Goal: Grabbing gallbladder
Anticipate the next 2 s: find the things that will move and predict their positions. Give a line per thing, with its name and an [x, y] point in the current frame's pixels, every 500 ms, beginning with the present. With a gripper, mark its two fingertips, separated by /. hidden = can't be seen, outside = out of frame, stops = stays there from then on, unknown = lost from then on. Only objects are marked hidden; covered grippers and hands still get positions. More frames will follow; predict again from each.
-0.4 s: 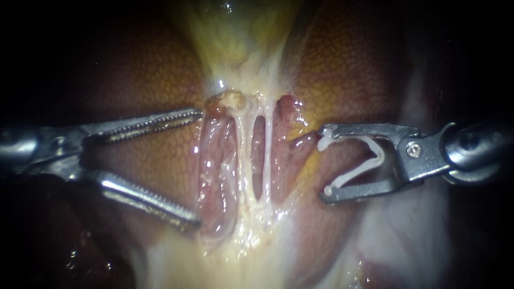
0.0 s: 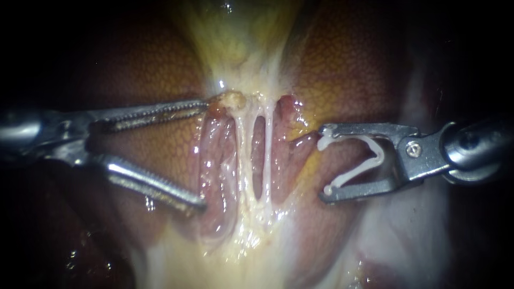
yellow-green gallbladder: [243, 43] [243, 43] [245, 43] [240, 40] [234, 28]
left gripper: [209, 104]/[206, 206] [233, 78]/[239, 144] [239, 100]/[238, 108] [226, 86]/[224, 94] [203, 51]/[202, 58]

